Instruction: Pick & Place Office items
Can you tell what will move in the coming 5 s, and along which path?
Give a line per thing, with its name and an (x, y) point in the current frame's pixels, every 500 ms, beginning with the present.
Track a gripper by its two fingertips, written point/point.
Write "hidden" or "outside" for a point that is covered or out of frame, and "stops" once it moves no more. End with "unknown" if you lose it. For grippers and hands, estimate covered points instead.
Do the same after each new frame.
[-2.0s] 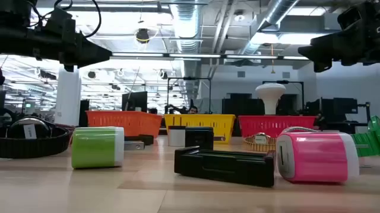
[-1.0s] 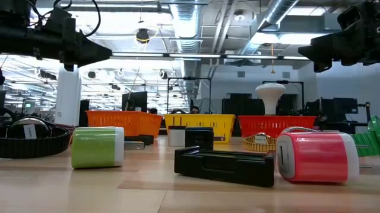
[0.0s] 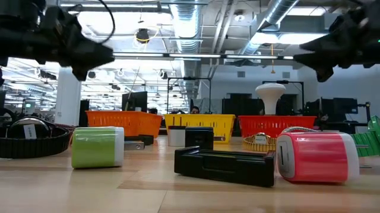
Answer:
brown-strap watch: (45, 133) (45, 133) (45, 133) (45, 133) (45, 133) (45, 133) (44, 131) (42, 115) (88, 75) (134, 72) hidden
robot's left gripper: (115, 62)/(114, 56) (127, 78)/(125, 73) (98, 84)/(94, 78) (70, 102)/(60, 94) (64, 132)/(50, 132) (57, 135)/(49, 136) (47, 137)/(46, 137) (53, 117)/(53, 117) (105, 69)/(105, 69) (140, 68)/(140, 68) (141, 100)/(141, 100)
robot's right gripper: (297, 49)/(292, 59) (290, 58)/(290, 65) stops

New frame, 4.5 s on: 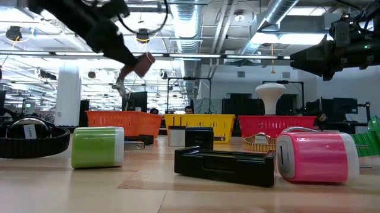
robot's left gripper: (140, 68)/(140, 68) (141, 100)/(141, 100) (137, 118)/(137, 118) (138, 115)/(138, 117) (141, 94)/(142, 95) (144, 82)/(145, 81) (145, 81)/(146, 80) (146, 80)/(147, 79) (147, 78)/(148, 77) stops
robot's right gripper: (290, 57)/(290, 64) (290, 57)/(290, 64) (290, 57)/(290, 64) (291, 55)/(290, 62) (293, 38)/(287, 48) (265, 24)/(260, 34) (215, 57)/(212, 63) (196, 92)/(192, 98) (195, 113)/(193, 115) (195, 119)/(194, 122) (198, 133)/(196, 133)

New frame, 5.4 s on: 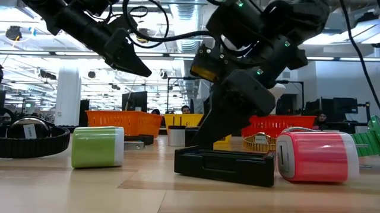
black wall charger: (200, 139) (201, 139) (215, 136) (218, 131) (213, 124) (209, 120) (207, 124) (205, 131) (204, 134) stops
robot's right gripper: (189, 151)/(188, 148) (191, 152)/(190, 150) (197, 148)/(195, 146) (210, 96)/(207, 98) (205, 108)/(205, 108) (195, 127)/(196, 126) (197, 130)/(198, 129) (197, 131)/(198, 129) (198, 117)/(198, 117) (215, 94)/(214, 94) (250, 65)/(244, 70)

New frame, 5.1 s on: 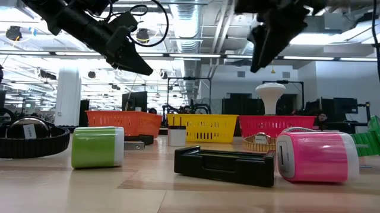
silver metal-band watch: (299, 138) (299, 138) (299, 138) (299, 138) (299, 138) (299, 138) (300, 139) (294, 128) (278, 106) (266, 101) (258, 110)
robot's right gripper: (259, 69)/(252, 73) (303, 115)/(291, 114) (295, 115)/(285, 115) (290, 123)/(282, 121) (294, 138)/(285, 134) (296, 146)/(287, 142) (295, 144)/(291, 142) (294, 135)/(290, 134) (274, 93)/(271, 92) (261, 97)/(260, 95) (259, 114)/(258, 112)

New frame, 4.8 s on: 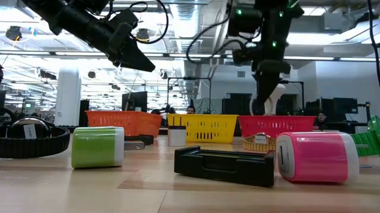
silver metal-band watch: (261, 109) (253, 112) (260, 116) hidden hidden hidden hidden hidden hidden hidden hidden
robot's right gripper: (259, 107)/(258, 106) (247, 110)/(247, 109) (257, 114)/(257, 113) (259, 117)/(260, 116) (259, 126)/(260, 123) (265, 101)/(266, 100) (264, 71)/(265, 74) (267, 95)/(268, 94) (258, 115)/(261, 113) (260, 127)/(260, 124) (257, 129)/(257, 126)

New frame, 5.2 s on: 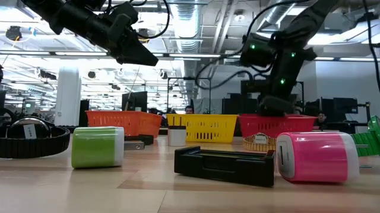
silver metal-band watch: hidden hidden hidden hidden (226, 58) (196, 62) (193, 52) (194, 55) (192, 60) (175, 61) (149, 68)
robot's left gripper: (156, 64)/(157, 62) (157, 63)/(158, 61) (157, 62)/(158, 60) (160, 57)/(160, 54) (177, 44)/(175, 37) (186, 57)/(184, 47) (190, 58)/(190, 49) (190, 56)/(190, 53) (190, 57)/(190, 54) (178, 46)/(177, 43) (154, 57)/(154, 55)
robot's right gripper: (258, 141)/(258, 137) (256, 140)/(255, 138) (259, 131)/(259, 130) (257, 99)/(257, 99) (213, 39)/(213, 42) (189, 48)/(190, 51) (186, 40)/(187, 42) (187, 42)/(188, 46) (191, 51)/(191, 53) (192, 53)/(192, 55) (196, 60)/(196, 62)

